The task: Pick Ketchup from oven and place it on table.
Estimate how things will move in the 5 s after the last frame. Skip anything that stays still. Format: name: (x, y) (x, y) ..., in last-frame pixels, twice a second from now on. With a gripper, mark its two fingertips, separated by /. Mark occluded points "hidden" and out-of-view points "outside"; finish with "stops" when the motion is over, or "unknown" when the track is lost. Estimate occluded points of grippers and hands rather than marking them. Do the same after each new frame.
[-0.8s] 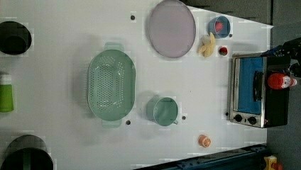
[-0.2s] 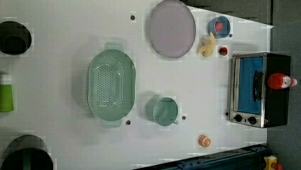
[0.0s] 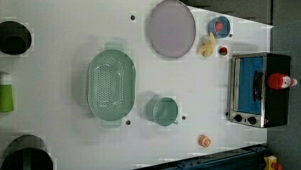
red ketchup bottle: (281, 81) (281, 81) (281, 81) (281, 81) (281, 81) (283, 81) (293, 83) (300, 80) (282, 63) (222, 80) (209, 86)
black two-finger gripper: outside outside outside outside (282, 71)/(281, 92) (284, 73)/(283, 90) (292, 74)/(291, 92) outside (271, 58)/(281, 75) (212, 78)/(223, 88) (201, 82)/(211, 93)

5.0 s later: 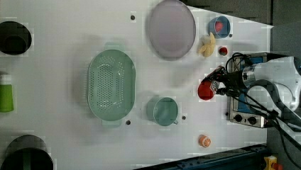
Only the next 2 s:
red ketchup bottle: (210, 85) (203, 88) (200, 89) stops
black two-finger gripper: (201, 82)/(212, 93) (193, 84)/(204, 96) (211, 76)/(222, 92) (249, 61)/(258, 81) (287, 46)/(295, 70)

